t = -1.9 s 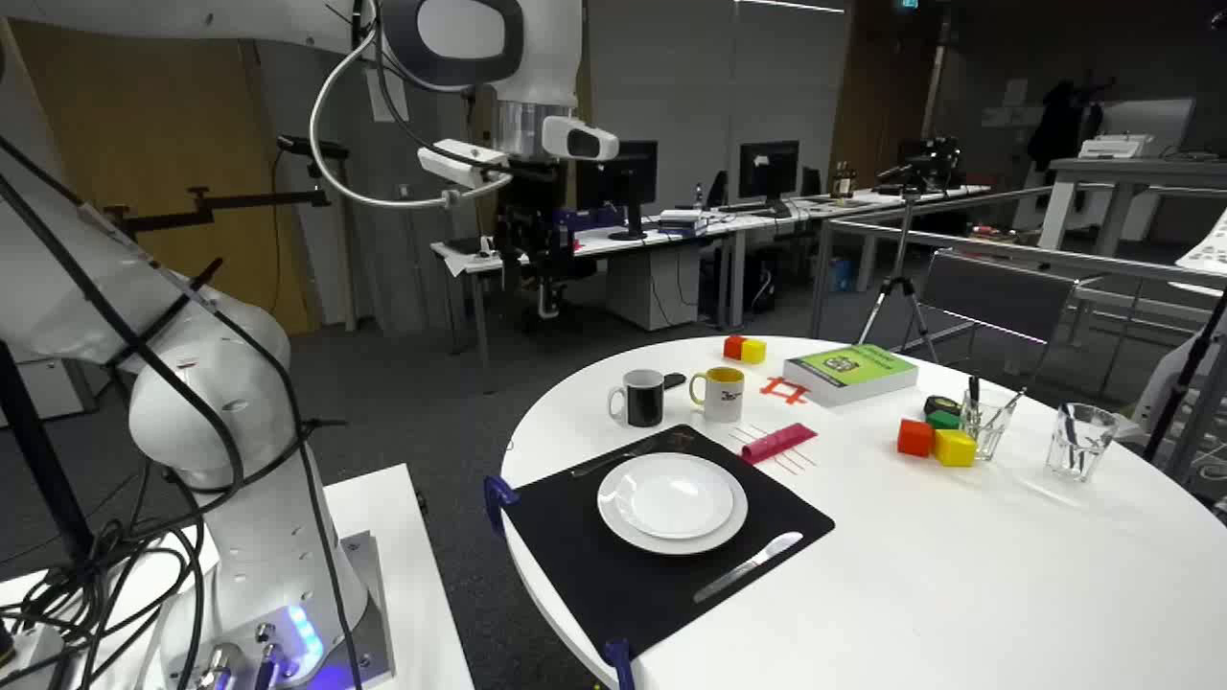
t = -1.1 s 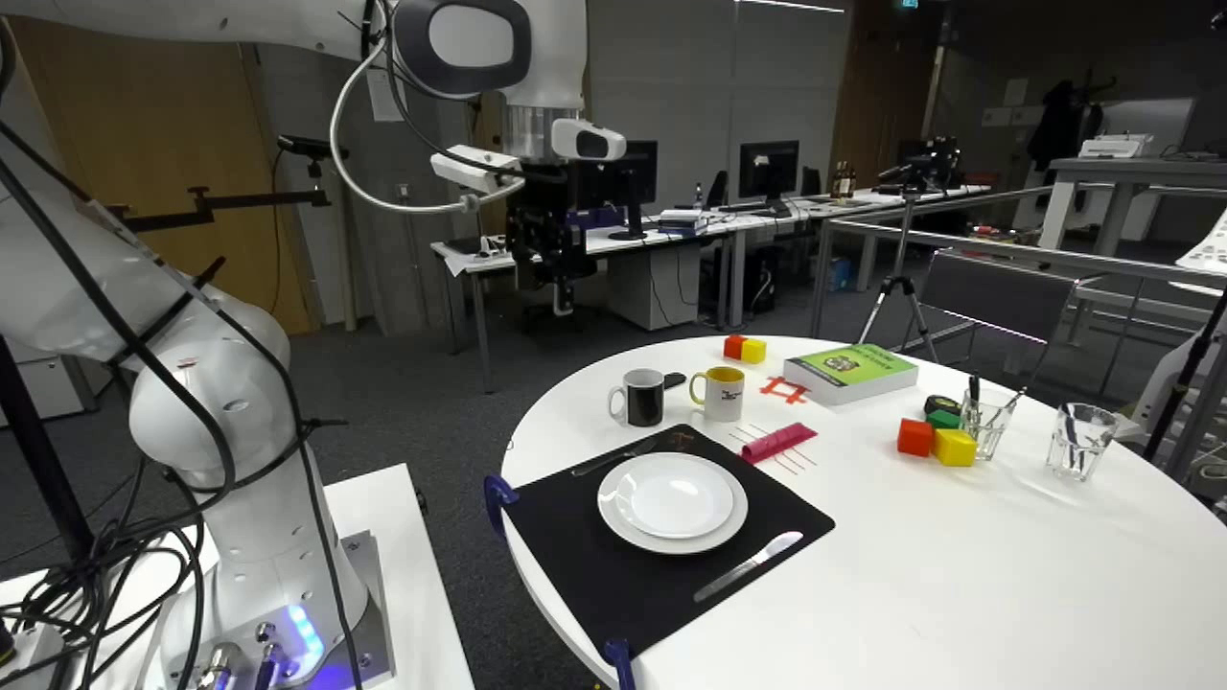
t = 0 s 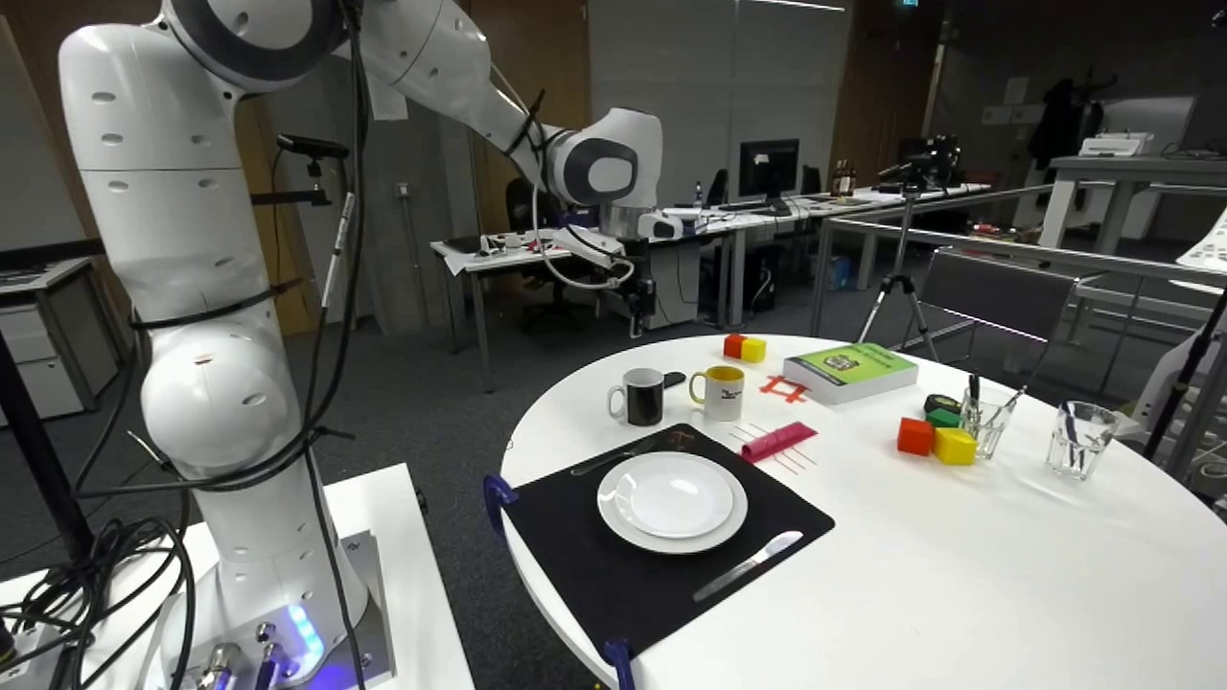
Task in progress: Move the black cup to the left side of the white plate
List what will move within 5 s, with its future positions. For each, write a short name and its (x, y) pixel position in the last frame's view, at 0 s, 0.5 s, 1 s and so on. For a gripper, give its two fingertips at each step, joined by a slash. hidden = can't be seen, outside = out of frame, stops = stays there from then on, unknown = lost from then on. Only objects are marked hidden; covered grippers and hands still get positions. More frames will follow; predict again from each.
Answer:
gripper: (637, 336)/(605, 319) (637, 344)/(606, 325) (645, 348)/(615, 331) (623, 370)/(596, 357) (617, 386)/(592, 372) (620, 393)/(597, 379) (624, 394)/(601, 380) (624, 397)/(602, 384) (620, 398)/(608, 390) stops

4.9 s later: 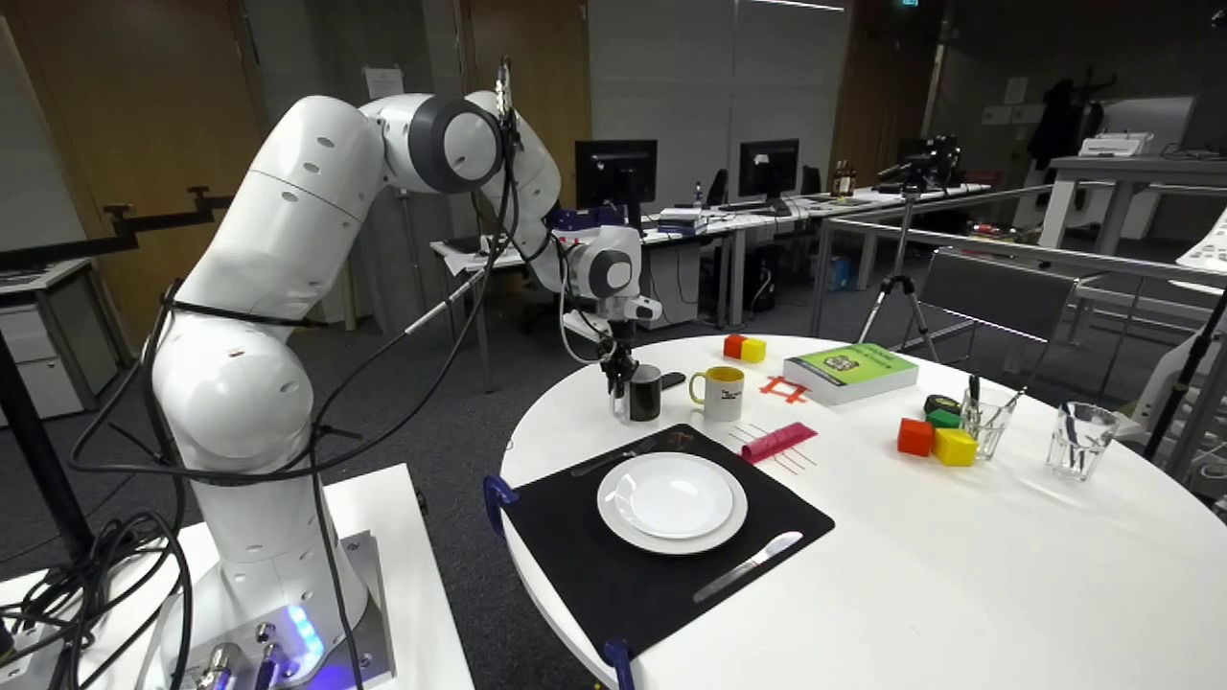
black cup with white handle: (638, 393) (635, 386) (631, 379) (628, 371) (629, 361) (640, 359) (654, 368) (657, 388) (656, 391) (653, 394) (651, 400)
gripper: (620, 397)/(615, 394) (621, 391)/(616, 388) (620, 367)/(615, 364) (619, 355)/(614, 352) (619, 344)/(614, 341) (627, 339)/(622, 336) (639, 348)/(634, 345) (640, 365)/(635, 361) (638, 369)/(633, 366) stops

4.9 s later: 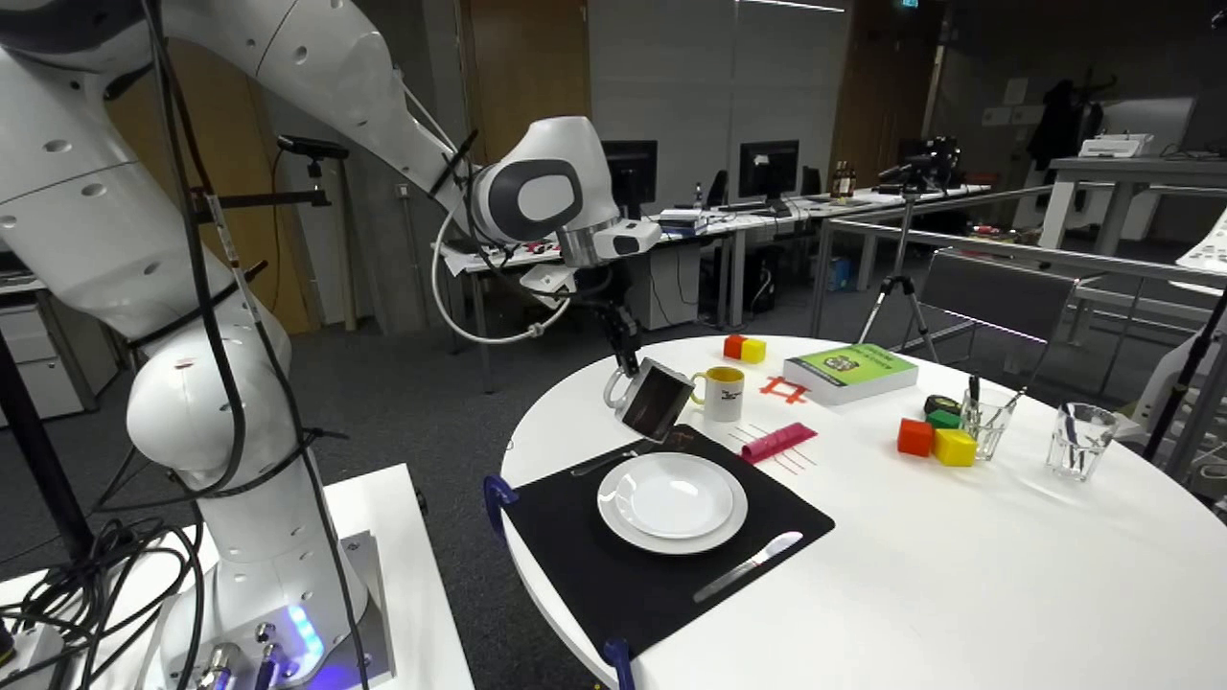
black cup with white handle: (650, 399) (660, 411) (684, 429) (706, 447) (752, 467) (788, 483) (798, 487) (802, 510) (810, 532) (819, 555) (828, 577)
gripper: (636, 374)/(631, 370) (641, 386)/(636, 382) (667, 404)/(661, 399) (687, 422)/(679, 417) (726, 438)/(717, 432) (773, 461)/(762, 453) (779, 459)/(768, 451) (777, 481)/(766, 474) (795, 510)/(785, 501) (803, 525)/(793, 515) (810, 554)/(799, 544)

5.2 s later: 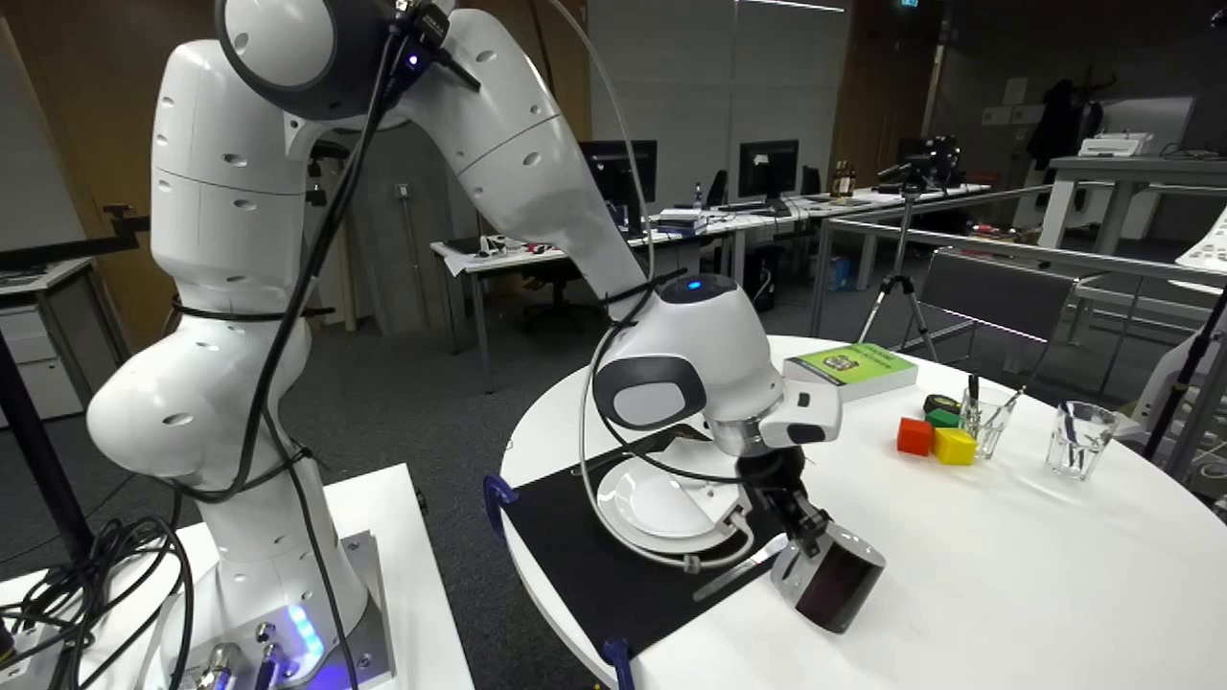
gripper: (813, 554)/(802, 544) (814, 539)/(803, 531) (813, 546)/(803, 537) (814, 546)/(803, 538) (814, 546)/(802, 537) (817, 546)/(806, 537) (817, 548)/(806, 539) (816, 553)/(804, 543) (806, 587)/(791, 574) (815, 598)/(791, 575) (825, 574)/(774, 531)

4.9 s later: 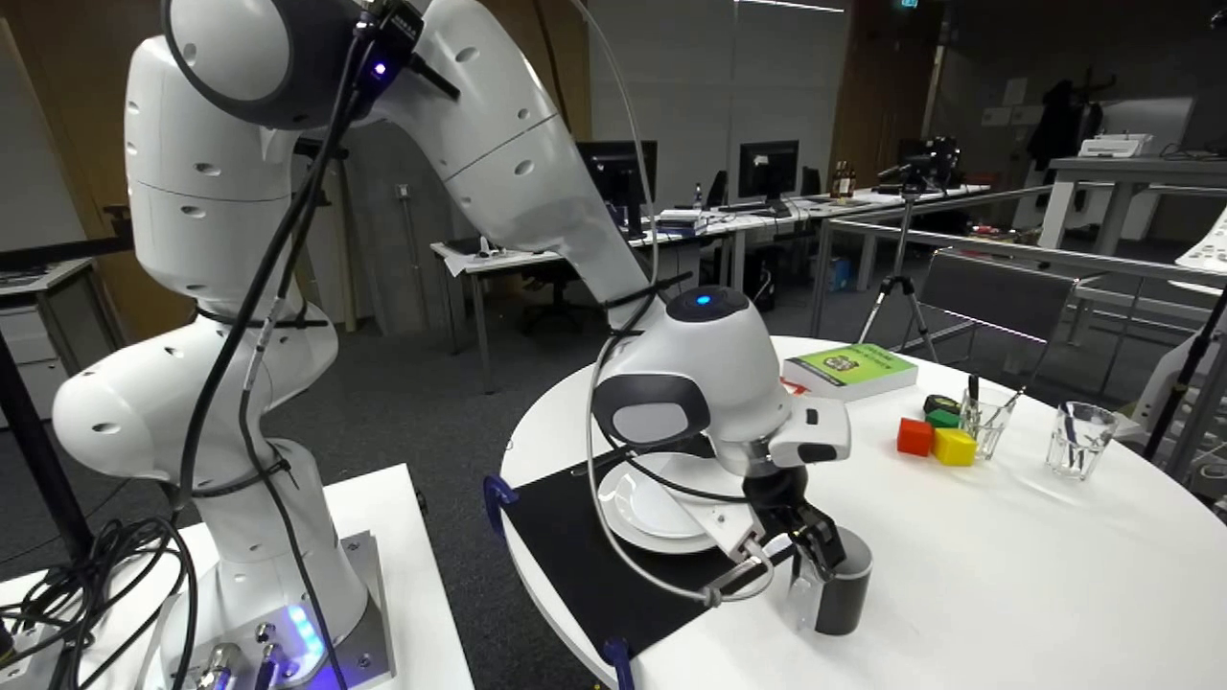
gripper: (828, 577)/(778, 535) (807, 562)/(756, 517) (808, 571)/(762, 525) (826, 610)/(781, 558) (856, 624)/(810, 573) (863, 635)/(819, 588) (849, 633)/(837, 619) (843, 623)/(843, 623) stops

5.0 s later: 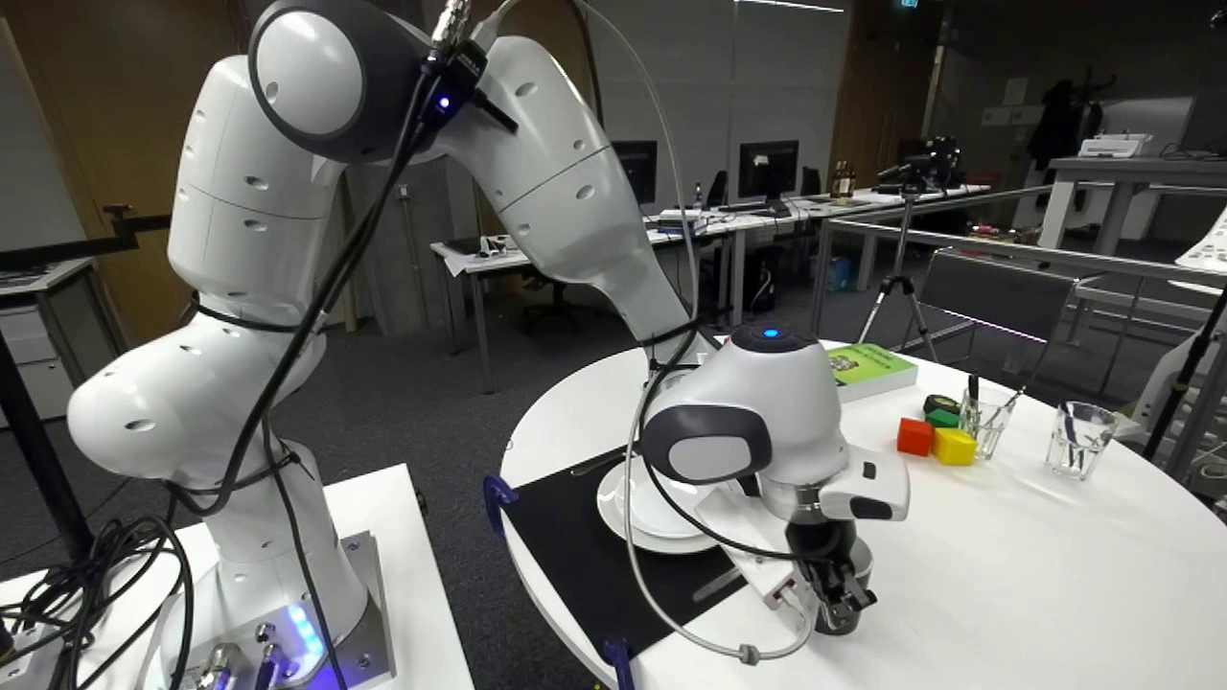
gripper: (839, 624)/(839, 623) (835, 615)/(835, 614) (827, 607)/(827, 606) (823, 600)/(823, 599) (821, 597)/(821, 597) (821, 597)/(820, 596) (852, 607)/(852, 607) (846, 523)/(845, 522) (765, 435)/(765, 435) (724, 390)/(724, 390) (706, 363)/(677, 353)

